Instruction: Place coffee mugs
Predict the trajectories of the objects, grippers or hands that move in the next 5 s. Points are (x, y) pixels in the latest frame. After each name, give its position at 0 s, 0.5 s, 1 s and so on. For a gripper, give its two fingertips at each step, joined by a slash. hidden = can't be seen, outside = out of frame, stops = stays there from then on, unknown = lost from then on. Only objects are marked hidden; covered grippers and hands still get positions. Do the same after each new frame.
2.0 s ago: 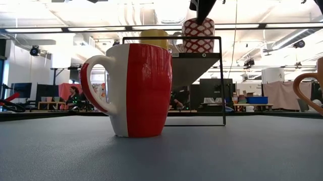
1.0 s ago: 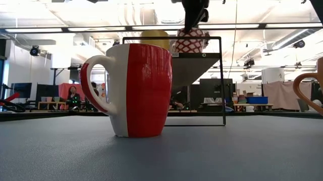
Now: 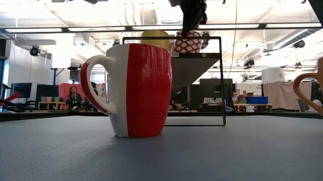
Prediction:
orange faceted mug: (318, 89) (318, 89) (318, 89) (318, 89) (318, 89) (318, 89) (318, 89) (308, 69) (290, 47) (251, 34) (225, 26)
robot's right gripper: (182, 23)/(182, 23) (182, 22)/(183, 24) (187, 8)/(188, 11) outside outside outside outside outside (297, 14)/(296, 14) (245, 4)/(245, 4) outside

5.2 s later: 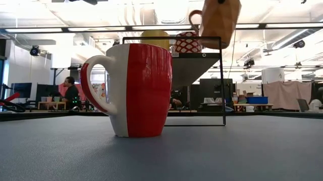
orange faceted mug: (217, 23) (201, 22) (198, 33) (200, 35) (195, 34) stops
robot's right gripper: outside outside (203, 4)/(203, 4) (204, 1)/(203, 3) outside outside outside outside (189, 1)/(188, 3) (191, 3)/(190, 5) (195, 6)/(194, 7)

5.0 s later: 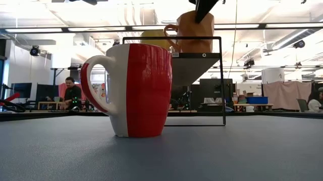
red and white striped mug: (134, 89) (134, 89) (134, 89) (134, 89) (134, 89) (134, 89) (134, 89) (133, 89) (132, 89) (120, 65) (104, 35)
robot's left gripper: (96, 4)/(95, 1) (96, 4)/(95, 1) outside outside (96, 15)/(88, 10) (113, 33)/(107, 32) (115, 42)/(109, 40) (119, 36)/(113, 33) (130, 69)/(124, 67) (114, 71)/(113, 71) (75, 16)/(74, 16)
robot's right gripper: (195, 6)/(194, 7) outside outside outside outside outside outside outside outside outside (241, 8)/(239, 11)

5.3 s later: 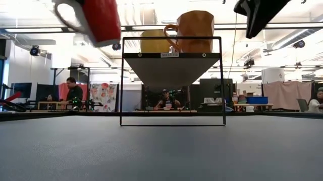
red and white striped mug: (94, 17) (105, 21) (115, 25) (117, 24) (119, 23) (125, 19) (127, 15) (128, 17) (136, 24) (141, 26) (144, 27)
robot's left gripper: (83, 3)/(82, 3) (105, 14)/(104, 14) (108, 18)/(107, 18) (109, 19)/(109, 19) (111, 17)/(111, 17) (111, 15)/(111, 15) (123, 0)/outside (122, 2)/(122, 2) (129, 15)/(129, 15) (129, 15)/(128, 15) (135, 15)/(134, 14)
robot's right gripper: (248, 23)/(246, 25) (252, 23)/(250, 26) (253, 35)/(251, 38) (259, 45)/(257, 48) (263, 37)/(261, 39) (265, 43)/(263, 46) stops

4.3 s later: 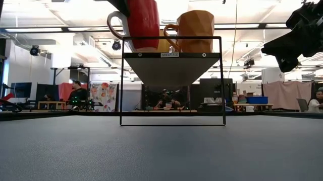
red and white striped mug: (139, 26) (143, 26) (145, 28) (145, 30) (146, 32) (146, 33) stops
robot's left gripper: (129, 15)/(129, 15) (132, 14)/(131, 14) (137, 17)/(136, 17) (137, 21)/(136, 21) (140, 22)/(138, 21) (145, 24)/(141, 23) (151, 21)/(148, 20) (151, 18)/(148, 16) (152, 7)/(150, 4) outside outside

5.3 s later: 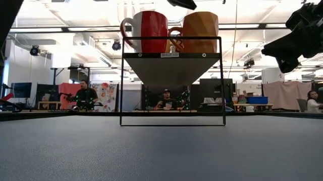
robot's left gripper: (194, 5)/(190, 1) (197, 16)/(193, 12) (195, 19)/(193, 17) (194, 19)/(193, 19) (193, 18)/(191, 17) (191, 18)/(191, 18) (185, 20)/(185, 20) (178, 21)/(178, 21) (178, 20)/(177, 20) (182, 18)/(180, 18) (182, 18)/(180, 18)

